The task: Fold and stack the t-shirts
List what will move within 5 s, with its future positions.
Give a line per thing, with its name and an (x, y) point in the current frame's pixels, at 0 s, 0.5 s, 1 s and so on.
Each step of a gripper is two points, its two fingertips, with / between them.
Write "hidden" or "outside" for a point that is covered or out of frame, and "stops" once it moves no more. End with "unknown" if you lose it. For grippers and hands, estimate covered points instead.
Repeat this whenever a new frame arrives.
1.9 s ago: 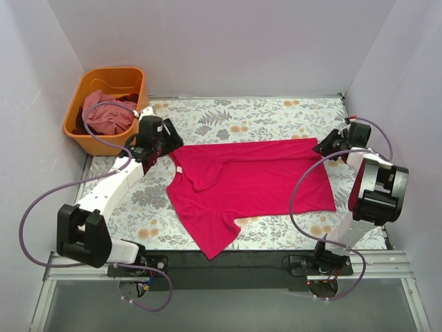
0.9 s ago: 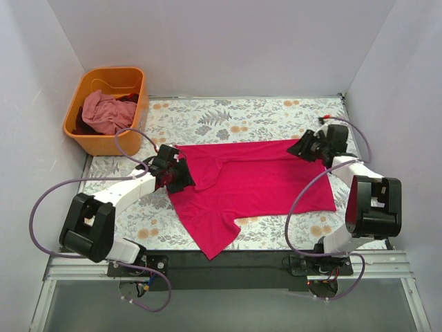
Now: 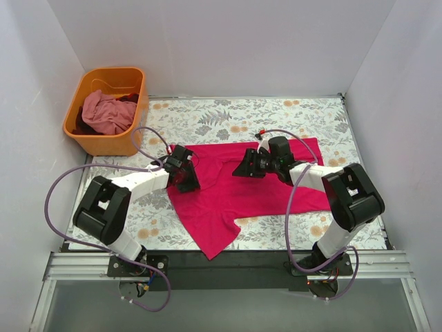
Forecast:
robot's left gripper: (194, 189)/(199, 187) (197, 185)/(199, 184) (206, 159)/(207, 158) (200, 146)/(201, 146) (201, 145)/(202, 145) (200, 144)/(201, 143) (200, 144)/(201, 143) (197, 150)/(198, 149) (192, 166)/(194, 165) (190, 184)/(192, 183) (191, 192)/(192, 191)
robot's right gripper: (233, 173)/(241, 174) (232, 175)/(240, 176) (226, 175)/(231, 175) (217, 168)/(221, 167) (211, 167)/(215, 165) (209, 165)/(213, 163) (210, 164)/(211, 164) (213, 166)/(213, 166) (220, 175)/(220, 175) stops

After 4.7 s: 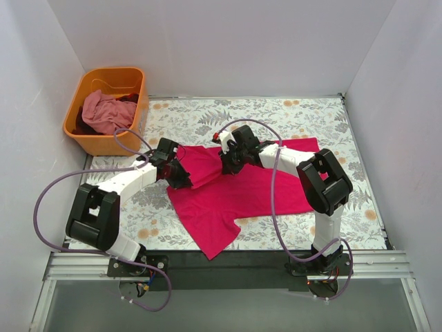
red t-shirt: (242, 185) (243, 185) (243, 185) (243, 185) (243, 185) (244, 184) (244, 184) (244, 182) (241, 165) (241, 160) (241, 160)
robot's left gripper: (191, 185)/(193, 184) (189, 192)/(193, 189) (172, 165)/(181, 157) (174, 153)/(180, 149) (171, 157)/(173, 155) (168, 149)/(178, 141) (178, 143)/(183, 139) (179, 153)/(183, 150) (182, 129)/(188, 124) (168, 137)/(184, 125) (161, 187)/(173, 177)
robot's right gripper: (223, 173)/(223, 173) (226, 175)/(228, 172) (274, 142)/(279, 141) (299, 139)/(303, 140) (311, 144)/(314, 146) (313, 141)/(316, 144) (295, 142)/(299, 144) (297, 149)/(300, 151) (296, 130)/(300, 133) (304, 133)/(315, 138) (306, 173)/(318, 177)

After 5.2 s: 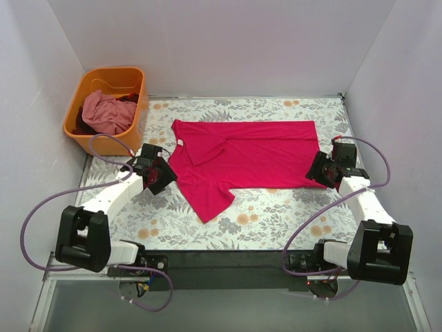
robot's left gripper: (164, 188)/(175, 179) (170, 187)/(179, 180) (175, 182)/(178, 180) (169, 189)/(171, 188) (168, 190)/(170, 189) (168, 190)/(170, 189) (166, 190)/(168, 189) (166, 178)/(167, 177) (168, 167)/(169, 166) (166, 166)/(168, 165) (163, 167)/(171, 160)
robot's right gripper: (307, 176)/(318, 180) (305, 180)/(317, 184) (304, 182)/(315, 186) (316, 185)/(327, 191) (319, 185)/(326, 190) (322, 187)/(323, 187) (327, 191)/(327, 191) (326, 176)/(326, 176) (323, 161)/(323, 161) (321, 159)/(321, 159) (317, 158)/(319, 159)

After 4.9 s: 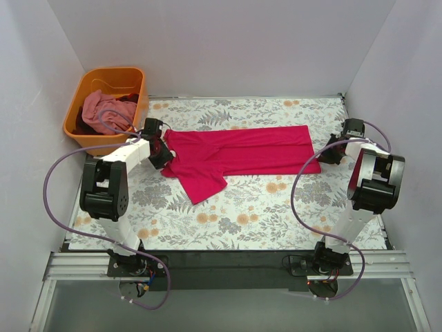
robot's left gripper: (164, 166)/(170, 162) (153, 168)/(170, 155) (173, 201)/(187, 191) (184, 204)/(192, 198) (189, 200)/(191, 199) (189, 191)/(191, 190) (192, 152)/(193, 151) (192, 140)/(194, 140) (195, 126)/(196, 126) (194, 131)/(196, 130) (193, 134)/(194, 133)
robot's right gripper: (318, 159)/(319, 159) (286, 151)/(294, 153) (235, 180)/(241, 180) (222, 189)/(227, 188) (222, 184)/(227, 183) (223, 184)/(223, 184) (221, 150)/(221, 150) (221, 152)/(221, 152) (225, 146)/(225, 146) stops

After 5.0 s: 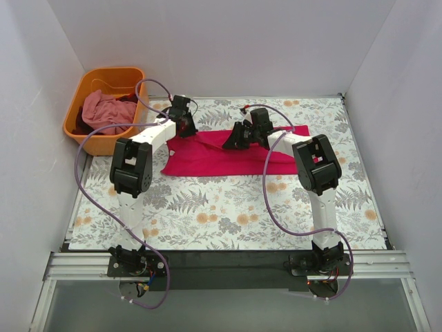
red t-shirt: (241, 152) (241, 152) (241, 152) (241, 152) (241, 152) (241, 152) (245, 153) (245, 154) (247, 154) (242, 179) (241, 186)
robot's left gripper: (192, 135)/(194, 134) (181, 133)/(195, 127) (178, 167)/(180, 166) (170, 174)/(171, 173) (168, 178)/(170, 177) (167, 177)/(169, 176) (165, 177)/(167, 176) (166, 164)/(175, 157) (176, 171)/(186, 165) (171, 155)/(180, 150) (176, 144)/(190, 136)
robot's right gripper: (223, 147)/(225, 147) (250, 143)/(256, 144) (267, 163)/(269, 164) (273, 164)/(275, 164) (290, 146)/(292, 147) (309, 160)/(311, 161) (317, 169)/(319, 171) (299, 161)/(303, 162) (288, 169)/(295, 169) (251, 227)/(262, 223) (235, 198)/(244, 194)

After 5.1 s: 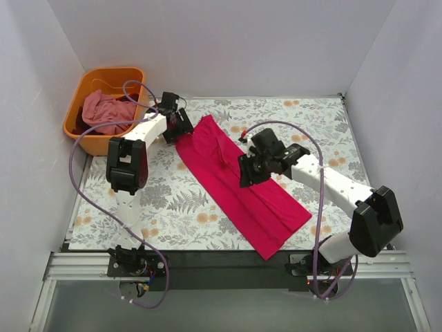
robot's left gripper: (178, 141)/(192, 134) (187, 140)/(201, 132) (209, 146)/(219, 139) (216, 142)/(223, 137) (217, 140)/(223, 137) (217, 135)/(224, 132) (219, 136)/(224, 133) (218, 139)/(224, 136) stops
robot's right gripper: (240, 186)/(248, 183) (241, 166)/(246, 166) (233, 164)/(236, 164) (229, 159)/(232, 159) (229, 158)/(233, 158) (229, 158)/(233, 158) (229, 158)/(233, 158) (229, 157)/(232, 157) (225, 161)/(228, 160) (222, 159)/(226, 157) (226, 161)/(226, 161)

